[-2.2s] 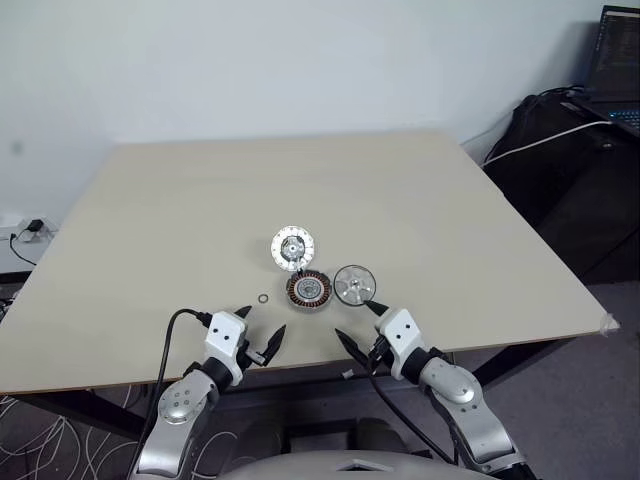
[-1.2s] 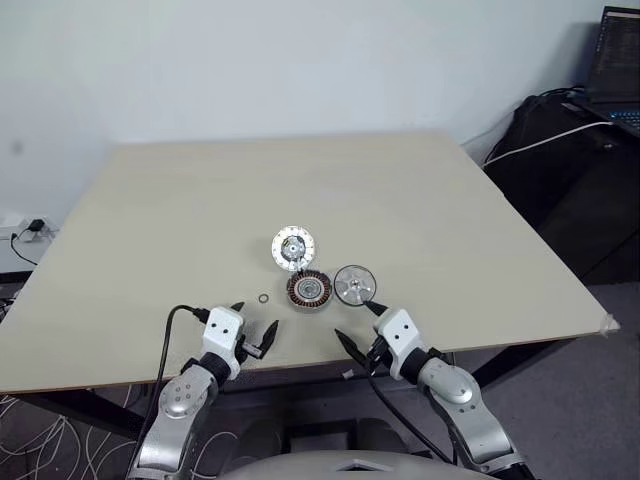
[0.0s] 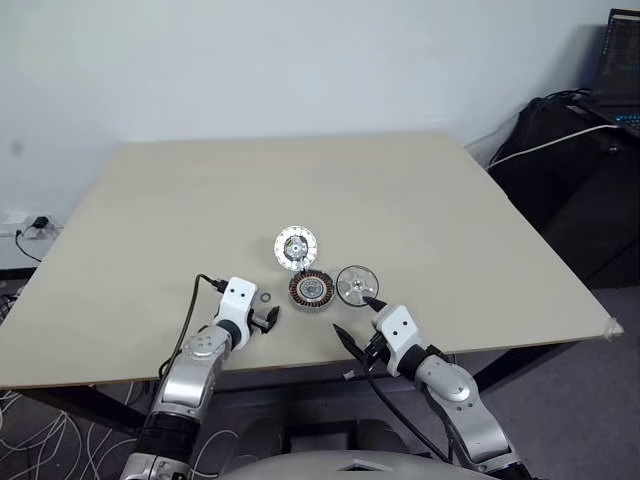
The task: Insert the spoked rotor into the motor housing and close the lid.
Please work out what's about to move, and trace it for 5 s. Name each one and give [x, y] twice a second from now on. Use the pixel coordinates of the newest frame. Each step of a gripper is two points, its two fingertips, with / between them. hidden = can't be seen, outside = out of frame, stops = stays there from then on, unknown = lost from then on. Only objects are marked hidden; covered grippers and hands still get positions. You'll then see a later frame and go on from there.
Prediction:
small metal washer: [265, 297] [266, 297] [267, 297] hidden hidden hidden hidden hidden hidden [312, 288] [313, 288]
left gripper: [245, 297]/[279, 306] [251, 291]/[283, 299] [258, 293]/[286, 299] [266, 296]/[281, 298] [264, 286]/[272, 287] [282, 278]/[287, 280] [306, 280]/[311, 282] [312, 286]/[319, 288] [299, 282]/[306, 284] [271, 287]/[277, 287] [265, 302]/[271, 302]
right gripper: [333, 323]/[362, 296] [332, 321]/[362, 295] [332, 320]/[362, 294] [332, 319]/[362, 292] [333, 318]/[363, 292] [333, 319]/[364, 292] [333, 319]/[364, 293] [334, 319]/[365, 293] [333, 315]/[363, 292] [329, 303]/[350, 288] [317, 291]/[324, 285]

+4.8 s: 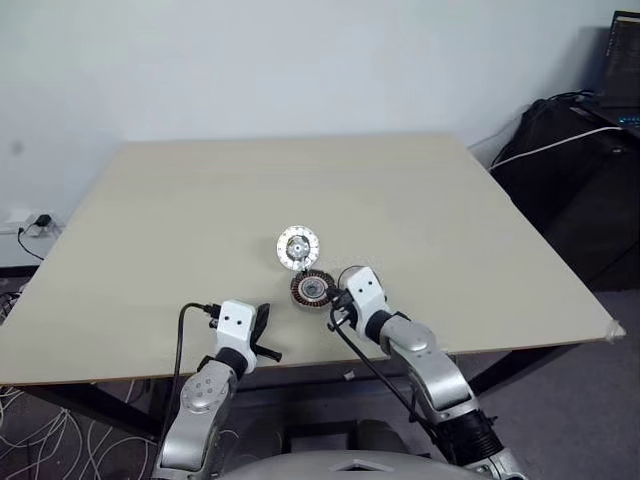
right gripper: [325, 290]/[333, 285] [304, 292]/[311, 286] [302, 292]/[308, 287] [299, 291]/[306, 286] [301, 291]/[307, 286] [307, 287]/[313, 282] [305, 285]/[311, 280] [304, 286]/[310, 281] [303, 288]/[309, 283] [302, 291]/[308, 286] [371, 275]/[384, 270]

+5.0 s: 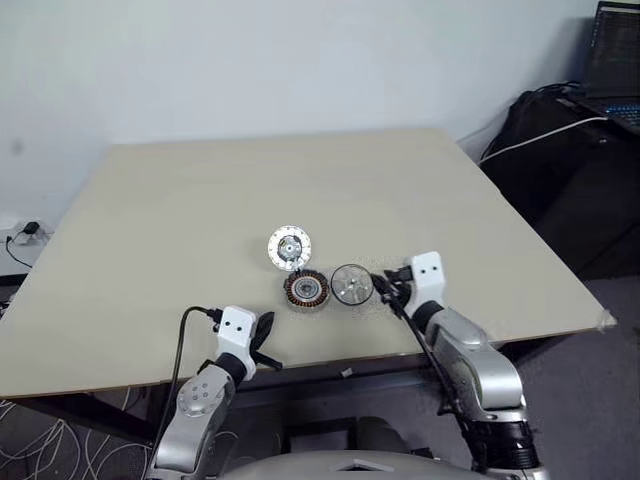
spoked rotor: [353, 284] [353, 284] [353, 284] [351, 284] [348, 277] [366, 254] [328, 273] [313, 272] [304, 266] [303, 275] [302, 279]
right gripper: [371, 275]/[384, 270] [361, 284]/[378, 287] [361, 279]/[367, 286] [350, 280]/[357, 287] [354, 284]/[357, 288] [371, 263]/[374, 267] [335, 279]/[338, 283] [319, 277]/[322, 281] [309, 271]/[312, 275] [309, 277]/[312, 281] [308, 281]/[311, 285]

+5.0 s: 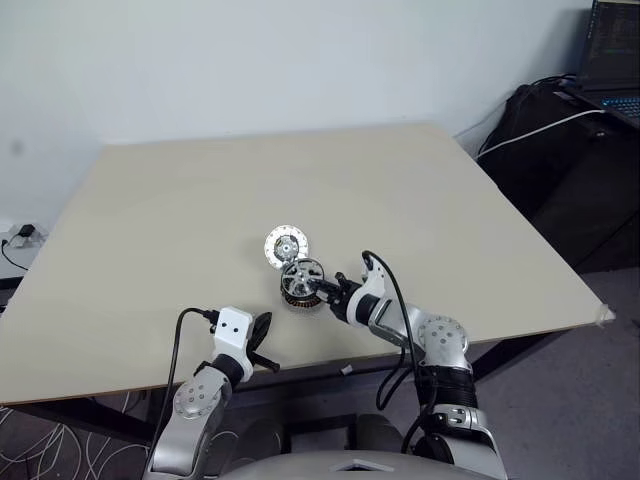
right gripper: [308, 281]/[311, 285] [306, 280]/[313, 288] [301, 272]/[318, 286] [313, 282]/[328, 274] [295, 288]/[302, 282] [303, 294]/[310, 287] [307, 283]/[313, 280] [303, 294]/[310, 283] [310, 305]/[316, 282] [314, 305]/[320, 280] [314, 300]/[319, 284]

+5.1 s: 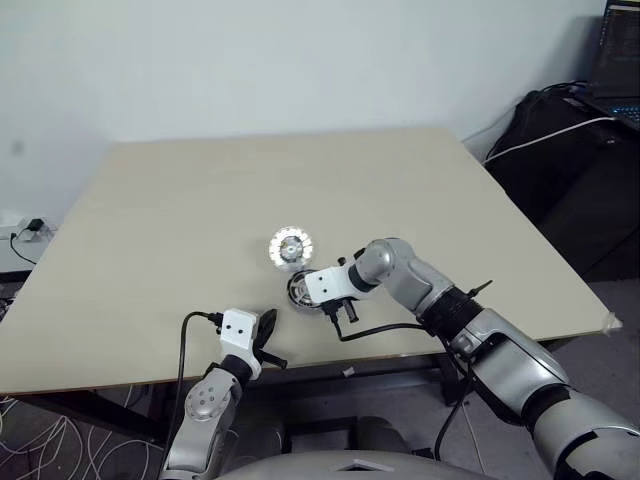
spoked rotor: [308, 288] [312, 288] [320, 288] [319, 298] [330, 290] [321, 296] [309, 294] stops
motor housing with copper coils: [309, 291] [313, 291] [319, 293] [317, 304] [329, 294] [321, 299] [310, 297] stops
round metal motor lid: [291, 249] [309, 246] [337, 251] hidden hidden hidden [356, 293] [355, 295] [358, 294] [359, 294] hidden
right gripper: [314, 299]/[319, 285] [317, 299]/[322, 285] [321, 302]/[327, 286] [307, 312]/[316, 299] [314, 298]/[321, 288] [304, 296]/[311, 289] [292, 285]/[301, 280] [287, 258]/[296, 253] [352, 225]/[359, 215] [404, 316]/[412, 299] [365, 300]/[370, 287]

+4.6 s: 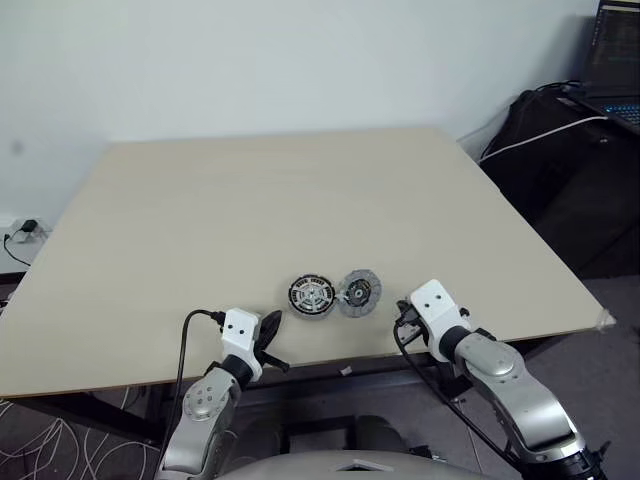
round metal motor lid: [359, 294] hidden hidden hidden [335, 285] [329, 285] [320, 288] [313, 291] stops
right gripper: [395, 321]/[399, 302] [357, 294]/[362, 284] [319, 268]/[326, 265] [323, 273]/[329, 269] [331, 277]/[337, 273] [327, 279]/[333, 275] [316, 283]/[323, 279] [307, 286]/[314, 282] [299, 289]/[306, 284] [295, 295]/[316, 271] [296, 301]/[320, 274]

